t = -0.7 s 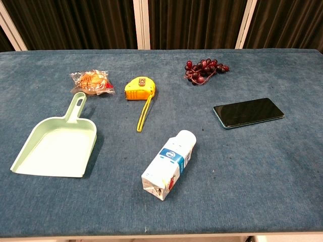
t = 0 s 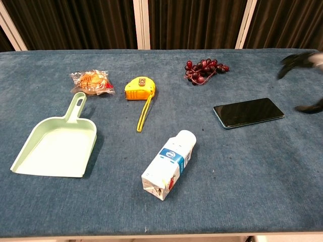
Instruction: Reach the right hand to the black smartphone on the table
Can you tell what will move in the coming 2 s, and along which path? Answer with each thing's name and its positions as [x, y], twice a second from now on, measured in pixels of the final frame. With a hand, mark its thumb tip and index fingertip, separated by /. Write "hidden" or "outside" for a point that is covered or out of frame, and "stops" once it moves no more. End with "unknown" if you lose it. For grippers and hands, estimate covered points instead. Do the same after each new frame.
black smartphone: [248, 113] [248, 113] [248, 113] [253, 113] [260, 114]
right robot hand: [295, 108]/[278, 78] [265, 122]/[249, 97] [258, 125]/[244, 102] [262, 121]/[250, 106] [270, 115]/[257, 110]

